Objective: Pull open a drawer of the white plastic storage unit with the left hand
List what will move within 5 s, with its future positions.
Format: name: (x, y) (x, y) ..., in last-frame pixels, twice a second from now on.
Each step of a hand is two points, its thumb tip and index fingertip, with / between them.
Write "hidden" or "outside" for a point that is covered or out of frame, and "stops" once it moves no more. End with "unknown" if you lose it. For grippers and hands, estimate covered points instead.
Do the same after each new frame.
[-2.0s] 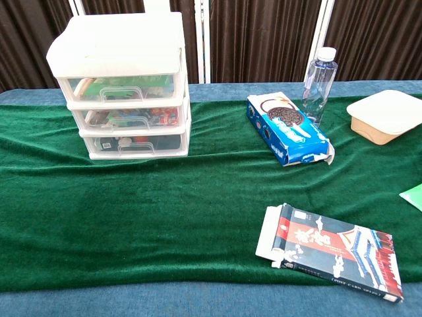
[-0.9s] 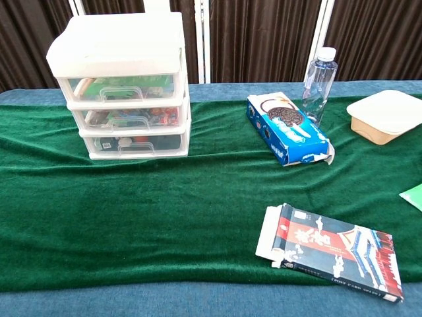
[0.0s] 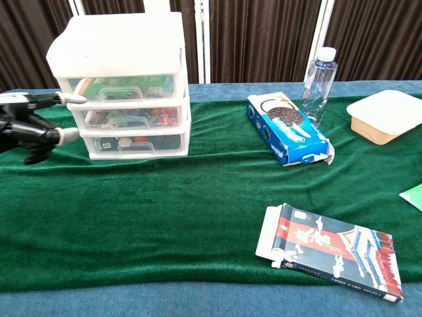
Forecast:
clear plastic drawer with green packet: (122, 78) (122, 78) (122, 78) (123, 77) (124, 78) (124, 83) (122, 84) (120, 84) (118, 89) stops
left robot hand: (79, 133)/(86, 100) (109, 127)/(113, 101) (129, 120)/(130, 97) (140, 120)/(140, 98) (146, 122)/(146, 101) (145, 127)/(148, 105) (142, 131)/(147, 108) (137, 131)/(143, 107) (132, 135)/(139, 112) (123, 138)/(133, 113) (107, 142)/(121, 109)

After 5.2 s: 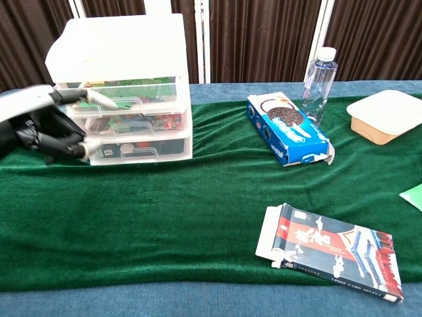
clear plastic drawer with green packet: (119, 90) (119, 90) (119, 90) (119, 91) (118, 96) (117, 102) (116, 104) (115, 105) (115, 107) (114, 111) (113, 113)
left robot hand: (100, 143)/(117, 107) (85, 102)/(96, 63) (93, 109)/(104, 80) (100, 115)/(110, 91) (102, 119)/(111, 101) (104, 120)/(111, 110) (102, 122)/(110, 112) (101, 124)/(110, 113) (101, 127)/(110, 117) (99, 134)/(109, 123) (98, 136)/(108, 124)

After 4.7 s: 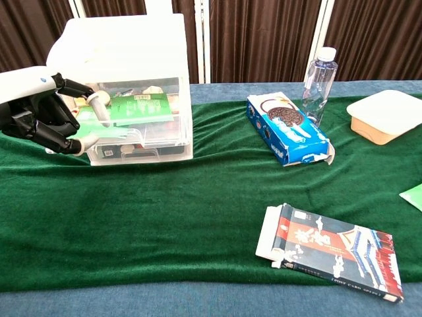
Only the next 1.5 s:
left robot hand: (98, 137)/(109, 125) (97, 135)/(108, 123) (92, 127)/(102, 78) (38, 113)/(47, 43)

